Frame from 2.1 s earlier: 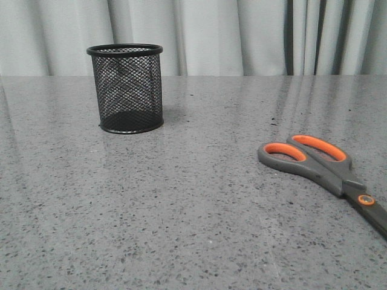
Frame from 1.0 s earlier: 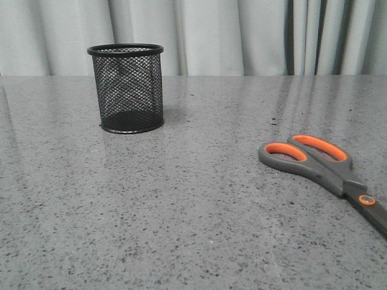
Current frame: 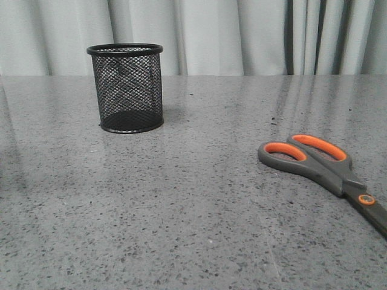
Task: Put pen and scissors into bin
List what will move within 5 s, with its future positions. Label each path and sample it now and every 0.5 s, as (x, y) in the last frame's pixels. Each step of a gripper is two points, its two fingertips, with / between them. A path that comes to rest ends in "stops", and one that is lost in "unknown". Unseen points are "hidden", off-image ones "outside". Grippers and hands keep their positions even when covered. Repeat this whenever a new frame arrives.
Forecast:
pink pen: hidden hidden hidden hidden hidden (132, 28) (129, 67) (131, 76) stops
grey and orange scissors: (333, 178) (333, 178) (333, 178) (333, 178) (333, 178) (333, 178) (333, 178) (333, 178) (333, 178) (333, 178) (294, 134)
robot's left gripper: outside outside outside outside outside (144, 27)/(151, 26) (136, 26)/(161, 20) outside stops
robot's right gripper: outside outside outside outside outside outside outside outside (313, 112)/(355, 101) (309, 185)/(367, 177) (312, 198)/(344, 192)

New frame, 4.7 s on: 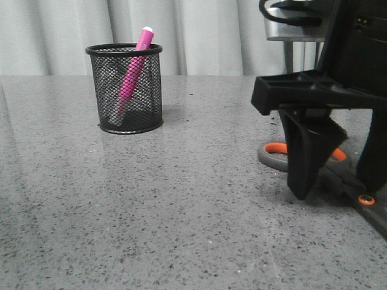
pink pen: (131, 77) (131, 77) (131, 77) (133, 77) (138, 76) (148, 72) stops
grey and orange scissors: (333, 178) (268, 105) (187, 37) (118, 7) (110, 25) (115, 45) stops
robot's right gripper: (299, 191)/(356, 185) (313, 194)/(337, 190) outside outside (95, 34)/(111, 33) outside/(120, 1) outside outside stops

